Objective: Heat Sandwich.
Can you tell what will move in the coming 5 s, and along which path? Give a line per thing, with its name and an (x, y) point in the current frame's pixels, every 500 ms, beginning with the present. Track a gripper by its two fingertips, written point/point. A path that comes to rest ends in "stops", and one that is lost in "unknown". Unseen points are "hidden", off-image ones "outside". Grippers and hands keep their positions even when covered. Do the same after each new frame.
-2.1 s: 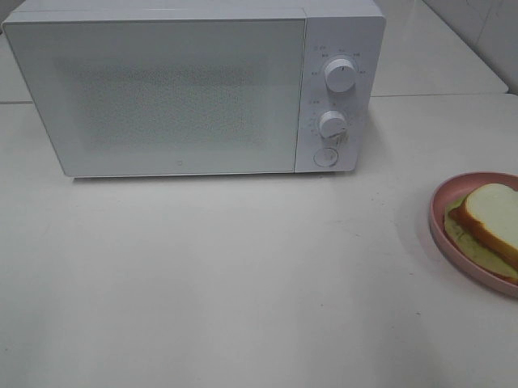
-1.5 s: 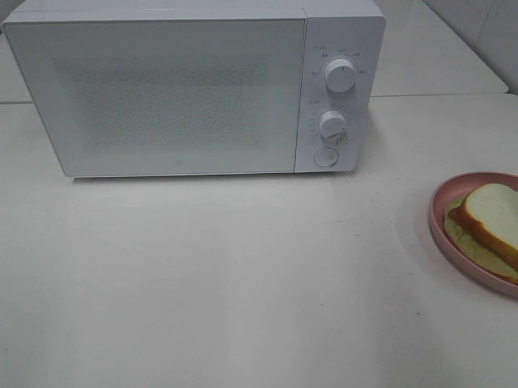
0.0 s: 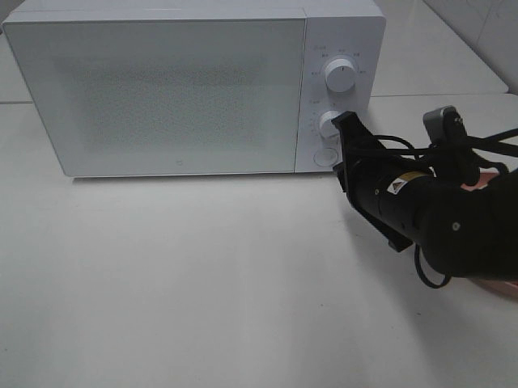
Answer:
white microwave door: (166, 97) (166, 97) (166, 97) (166, 97) (166, 97) (166, 97) (161, 113) (128, 150) (101, 174) (96, 179) (96, 179)
black robot gripper: (337, 167)/(339, 172) (326, 168)/(328, 173) (321, 162)/(322, 167) (334, 157)/(335, 162) (331, 156)/(331, 161) (327, 155)/(328, 160) (325, 155)/(326, 160) (325, 154)/(325, 159) (325, 154)/(325, 159) (324, 154)/(325, 159) (330, 159)/(332, 163)

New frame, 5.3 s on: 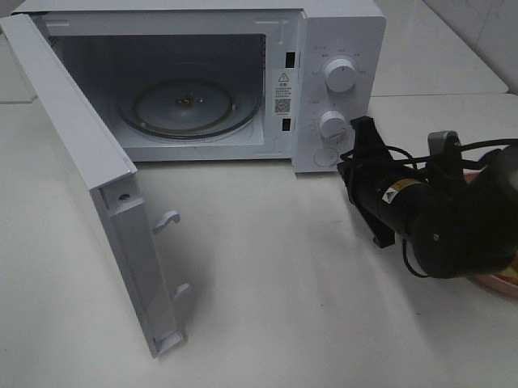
black robot gripper: (340, 165)/(342, 170) (364, 173)/(366, 178) (360, 177)/(348, 179) (377, 183)/(343, 189) (425, 176)/(375, 198) (474, 185)/(415, 206) (487, 200)/(430, 209) (474, 225)/(422, 230) (459, 242)/(412, 246) (454, 246)/(420, 252) (454, 243)/(435, 252)

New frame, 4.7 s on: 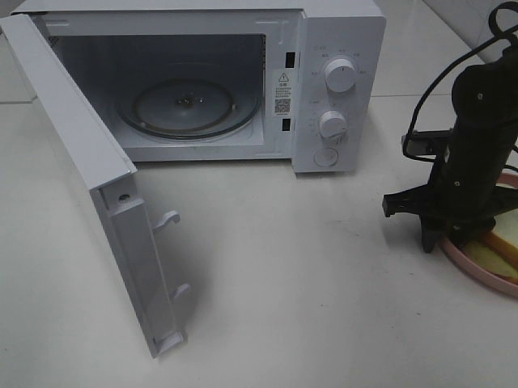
pink plate with sandwich: (500, 233) (505, 234) (511, 239) hidden hidden (516, 230) (466, 227) (394, 223) (328, 220) (278, 218) (218, 180)
black robot gripper: (454, 245)/(428, 252) (453, 242)/(440, 251) (458, 247)/(444, 258) (489, 253)/(476, 264) outside outside (486, 230)/(486, 251) (451, 233)/(451, 253) (394, 238)/(393, 258) (338, 235)/(337, 254) (271, 192)/(270, 209)

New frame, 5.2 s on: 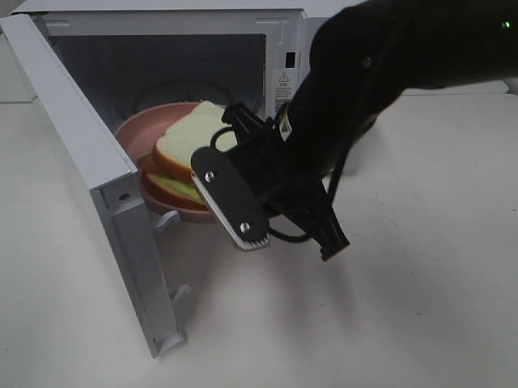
pink plate with sandwich: (193, 161) (176, 132) (168, 118) (170, 97) (176, 100) (171, 93) (166, 92) (167, 104) stops
black robot gripper: (244, 171)/(243, 187) (222, 141)/(221, 155) (212, 129)/(211, 141) (214, 110)/(213, 123) (217, 116)/(215, 127) (213, 109)/(212, 120) (210, 102)/(210, 113) (204, 102)/(202, 138) (201, 97)/(204, 155) (248, 115)/(253, 161) (295, 132)/(301, 166)

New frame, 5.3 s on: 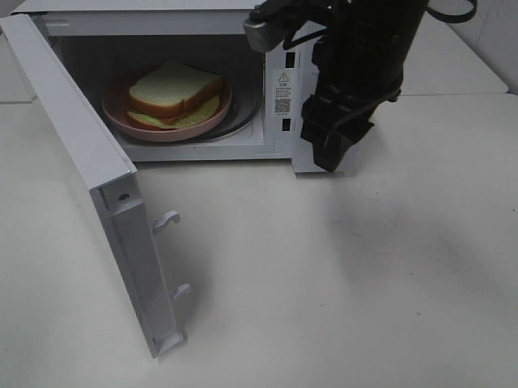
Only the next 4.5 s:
black robot gripper: (323, 143)/(330, 170) (427, 108)/(382, 132) outside outside outside outside outside outside outside outside

